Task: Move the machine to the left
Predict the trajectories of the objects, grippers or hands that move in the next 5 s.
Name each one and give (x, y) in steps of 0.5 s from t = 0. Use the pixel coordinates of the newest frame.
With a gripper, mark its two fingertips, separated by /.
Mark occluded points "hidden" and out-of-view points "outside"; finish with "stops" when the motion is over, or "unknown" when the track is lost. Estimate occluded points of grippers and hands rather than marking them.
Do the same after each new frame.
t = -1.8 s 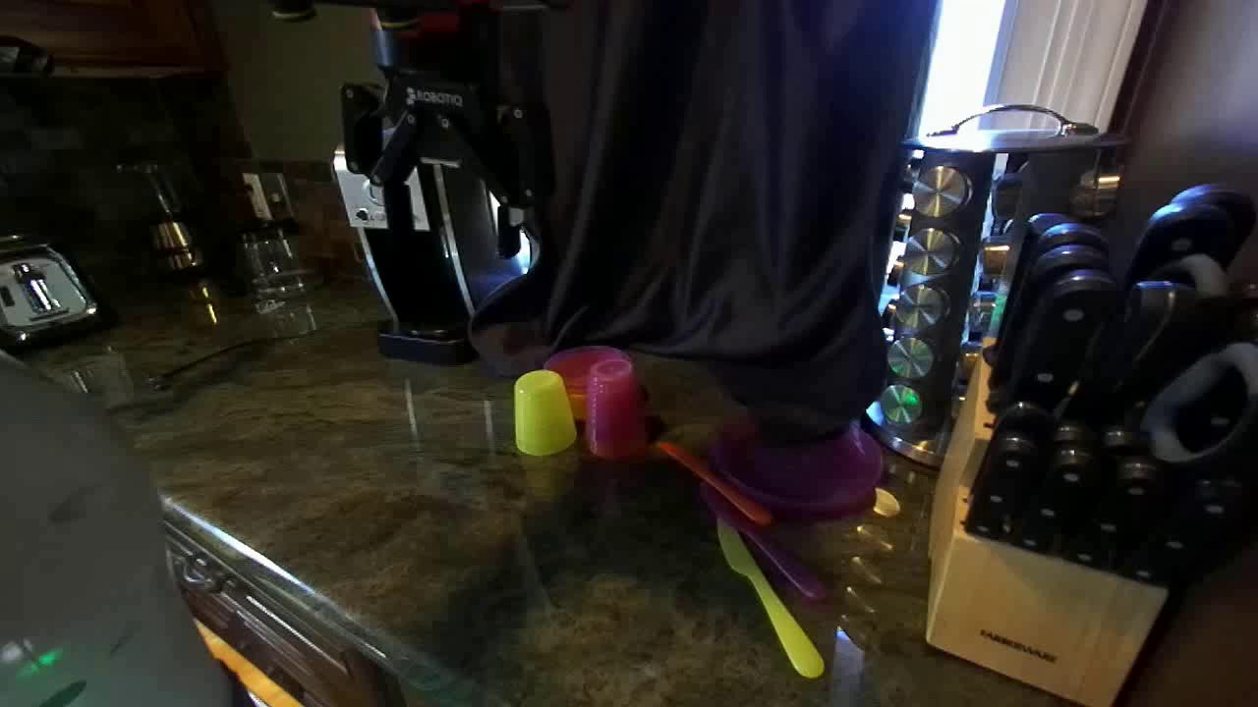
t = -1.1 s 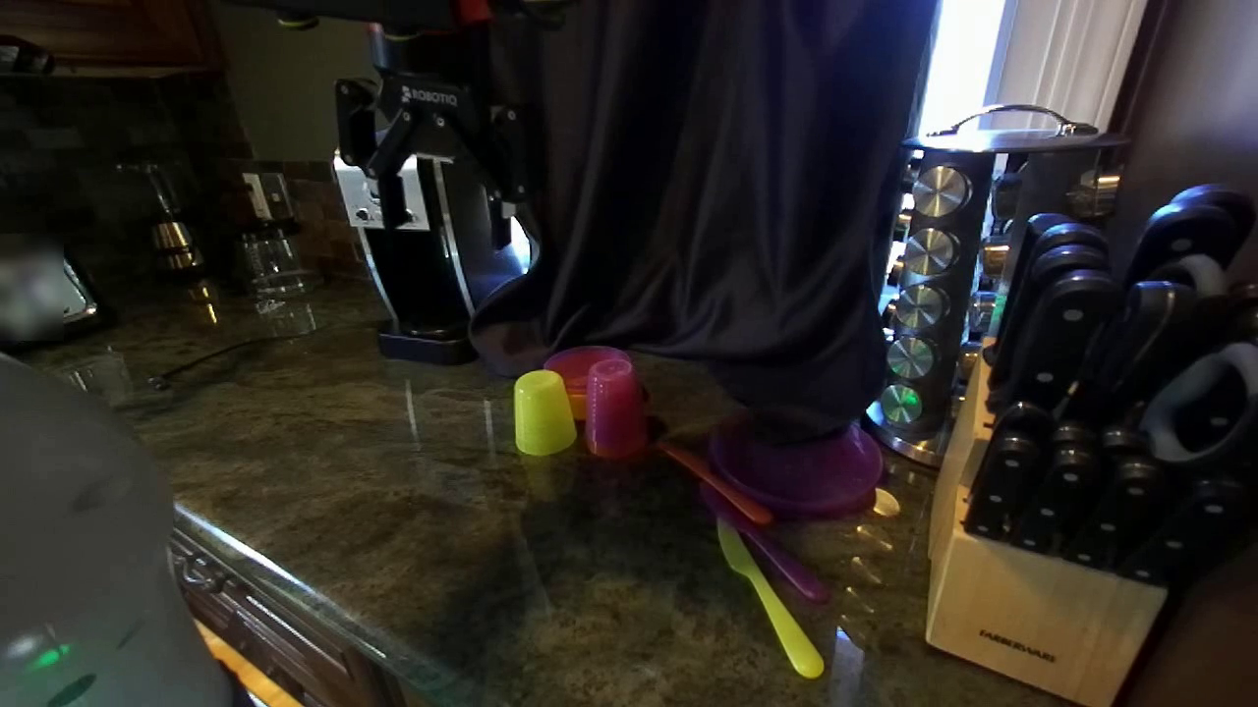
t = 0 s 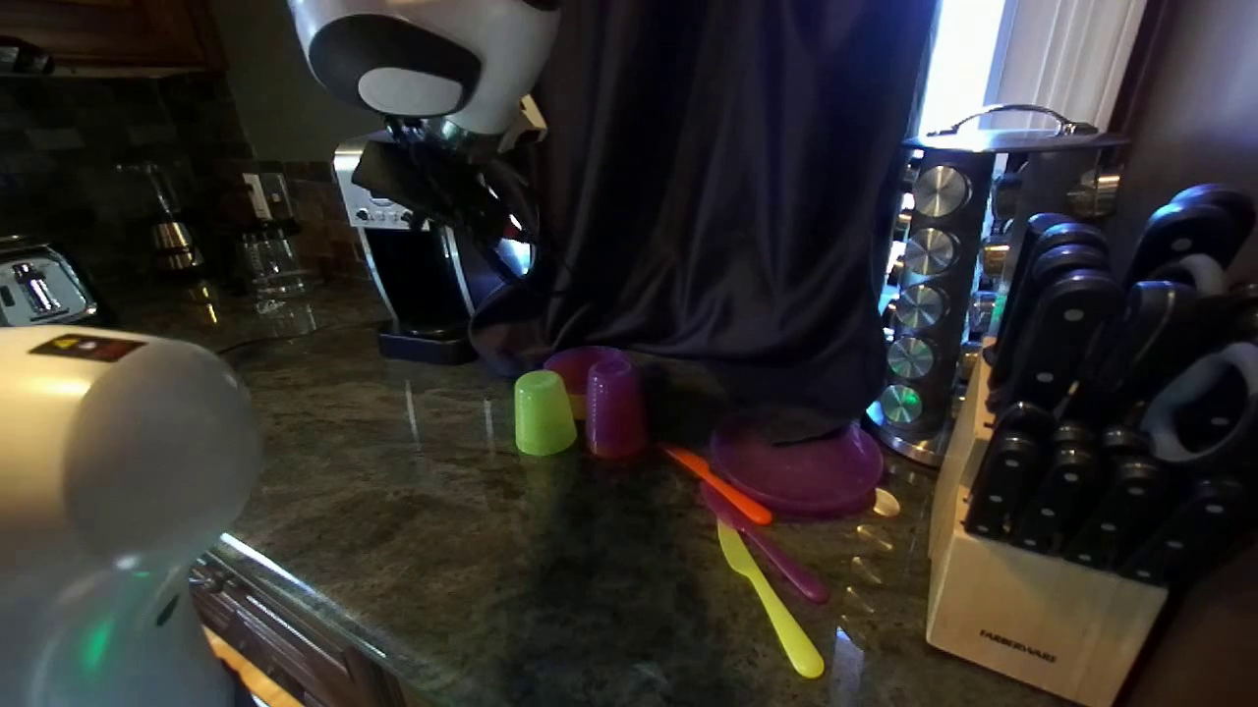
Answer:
silver and black coffee machine: (428, 240) (428, 240) (428, 240) (428, 240) (428, 240) (428, 240) (428, 240) (425, 240) (421, 240) (413, 241) (392, 243)
gripper: (418, 228)/(412, 225) (432, 195)/(431, 195) (438, 188)/(438, 188) (461, 190)/(461, 190) (482, 203)/(482, 202) (494, 201)/(494, 201) (515, 201)/(514, 200) (534, 192)/(534, 192) (507, 200)/(507, 199) (499, 200)/(499, 200) (476, 202)/(475, 202)

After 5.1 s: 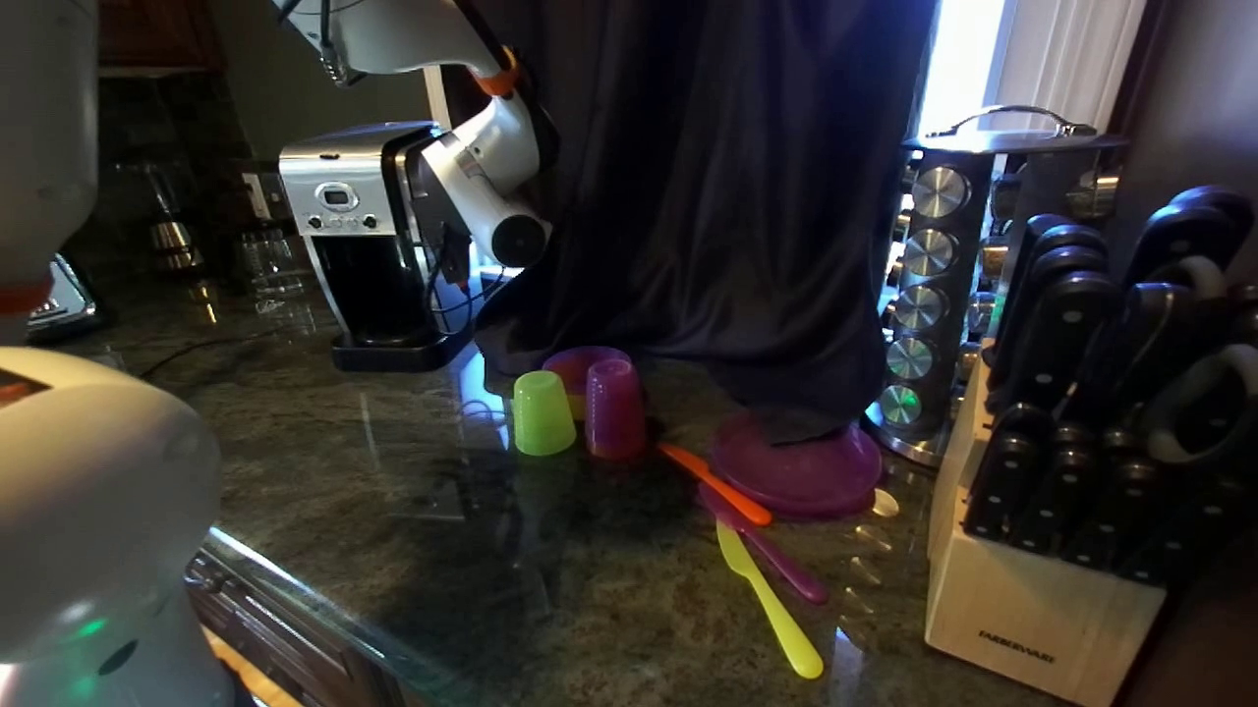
silver and black coffee machine: (385, 243) (350, 252) (314, 259) (314, 259) (314, 259) (314, 259) (314, 259) (314, 259) (306, 259) (281, 257) (263, 257)
gripper: (469, 204)/(469, 204) (438, 210)/(438, 209) (406, 214)/(406, 213) (459, 204)/(459, 204) (444, 206)/(443, 205) (419, 199)/(419, 198) (372, 219)/(372, 219) (360, 237)/(360, 236) (352, 240)/(352, 239) (307, 244)/(307, 243) (269, 246)/(268, 246)

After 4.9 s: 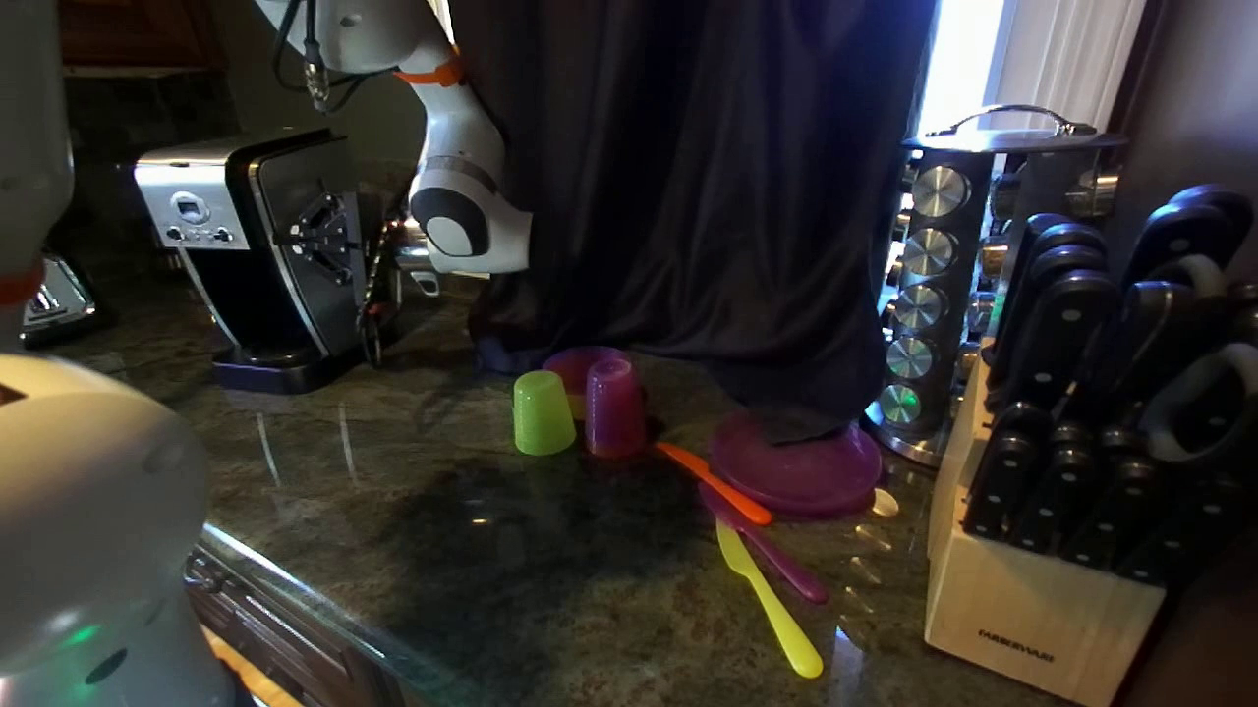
gripper: (278, 246)/(278, 245) (250, 247)/(250, 246) (232, 247)/(232, 247) (231, 249)/(231, 248) (177, 246)/(177, 246) (160, 237)/(160, 236) (114, 229)/(114, 229) (94, 237)/(94, 236) (102, 233)/(102, 232) (129, 218)/(128, 218) (156, 217)/(156, 216)

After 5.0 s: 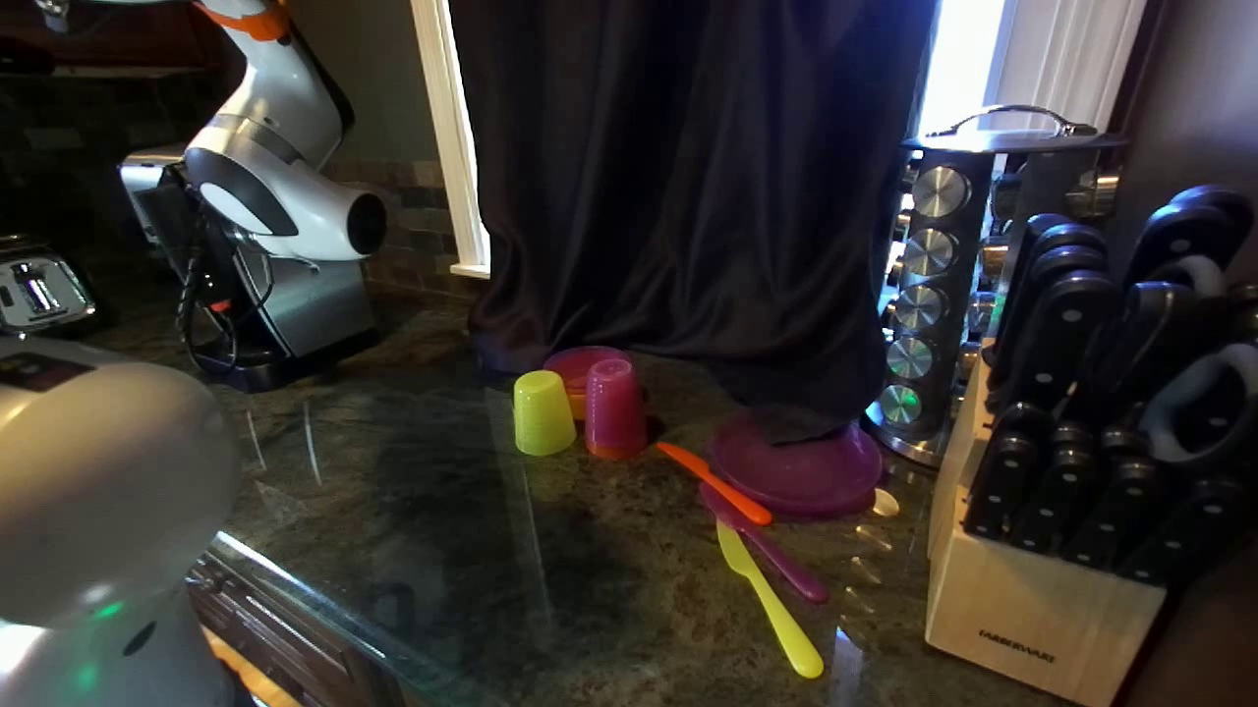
silver and black coffee machine: (254, 257) (261, 254) (279, 245) (297, 241) (317, 236) (328, 232) stops
gripper: (156, 217)/(156, 216) (173, 216)/(172, 215) (206, 206)/(205, 206) (225, 199)/(225, 199) (249, 195)/(248, 194) (267, 192)/(267, 192) (269, 192)/(269, 192) (274, 193)/(273, 193) (276, 192)/(276, 192) (283, 193)/(283, 193) (302, 202)/(302, 201)

